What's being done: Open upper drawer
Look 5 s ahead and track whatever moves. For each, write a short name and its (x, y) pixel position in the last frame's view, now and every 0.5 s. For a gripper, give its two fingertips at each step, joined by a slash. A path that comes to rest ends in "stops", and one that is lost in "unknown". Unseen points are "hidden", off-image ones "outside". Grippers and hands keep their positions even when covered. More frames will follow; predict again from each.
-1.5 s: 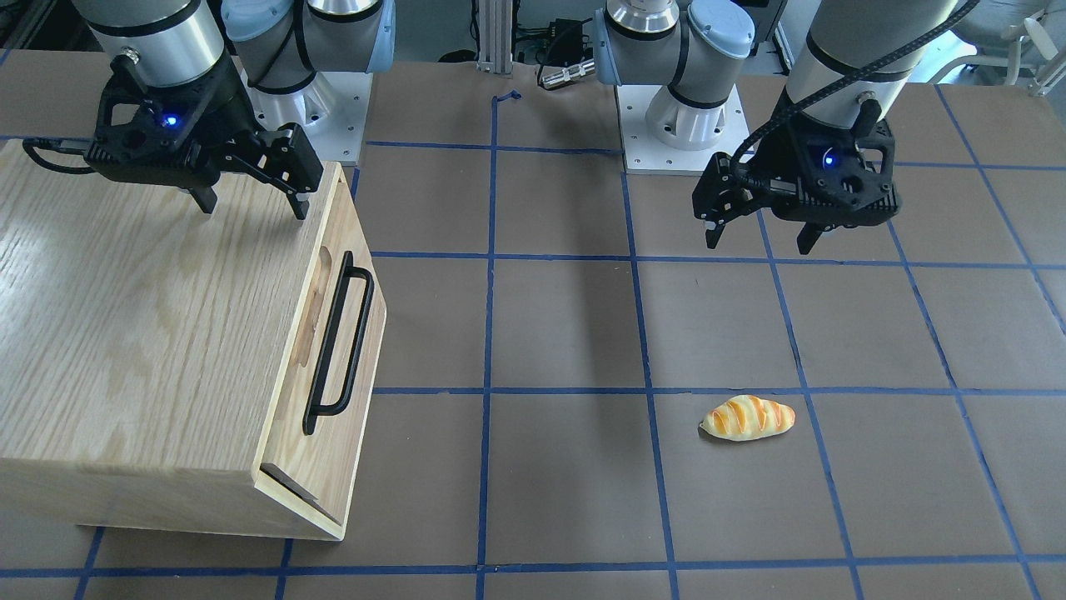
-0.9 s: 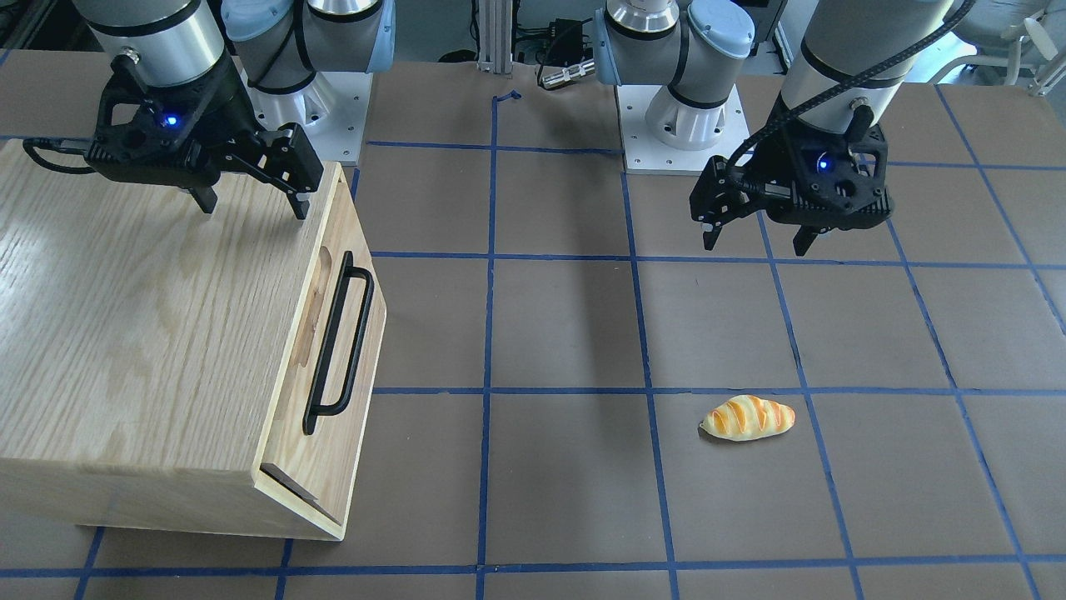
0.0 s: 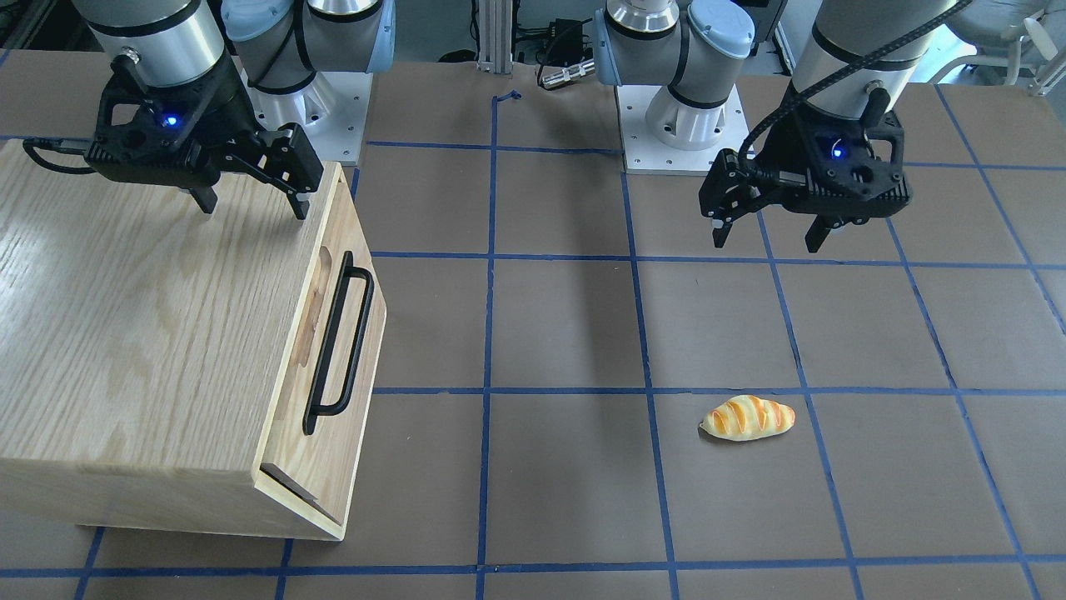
robot's left gripper: (803, 246)/(719, 242) (803, 249)/(720, 247) (768, 282)/(687, 282) (667, 307)/(586, 307) (576, 326)/(495, 324) (505, 341)/(423, 344) (459, 338)/(377, 342) (441, 329)/(359, 331) (432, 325)/(351, 326) stops

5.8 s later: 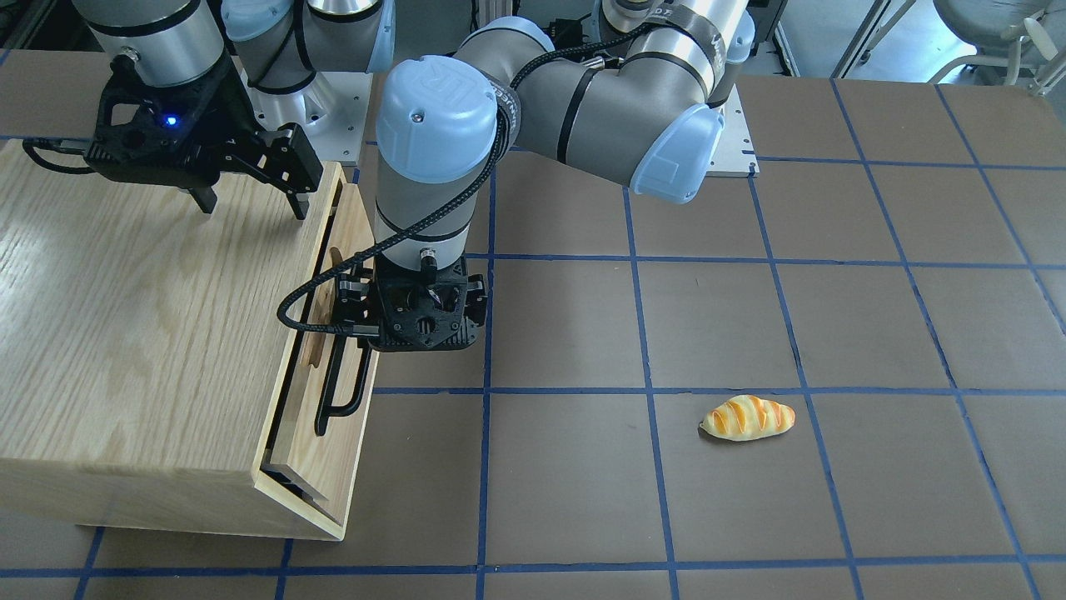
wooden upper drawer with black handle: (210, 353) (230, 354) (249, 354) (269, 355) (293, 356) (317, 356) (338, 357) (352, 357) (365, 356) stops
robot's left gripper: (445, 337)/(366, 340) (456, 340)/(377, 343) (477, 347)/(397, 351) (504, 353)/(425, 359) (530, 361)/(451, 369) (554, 364)/(476, 375) (570, 361)/(492, 373) (577, 355)/(501, 369) (597, 357)/(521, 372) (601, 350)/(525, 367) (603, 334)/(526, 350)

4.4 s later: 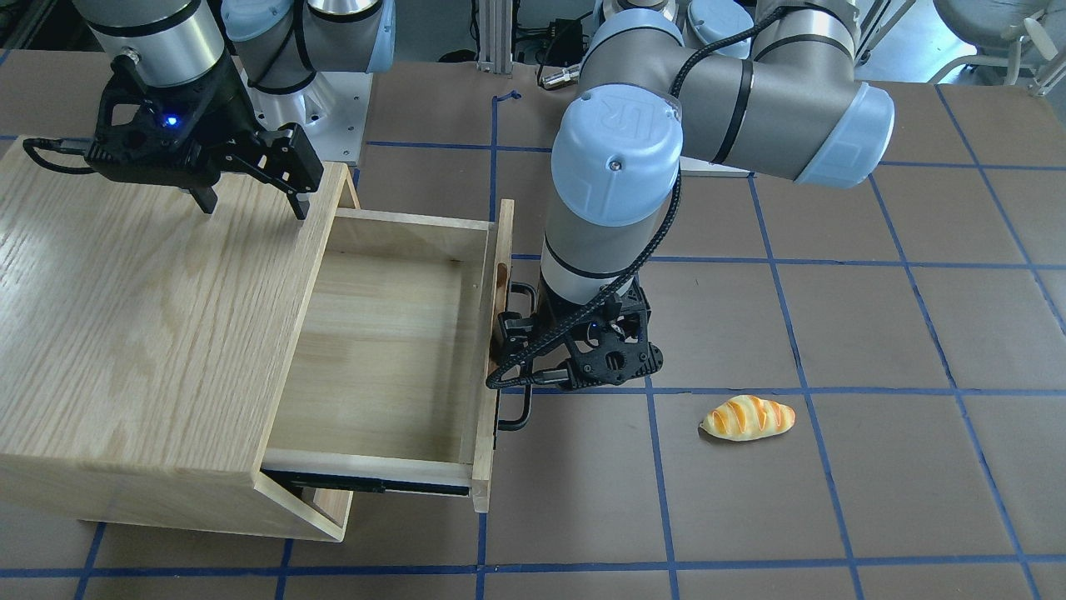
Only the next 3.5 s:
robot's left gripper: (601, 352)/(525, 368) (602, 335)/(525, 351) (611, 314)/(532, 329) (660, 280)/(576, 293) (766, 276)/(678, 280) (829, 281)/(742, 282) (834, 254)/(749, 252) (826, 241)/(741, 239)

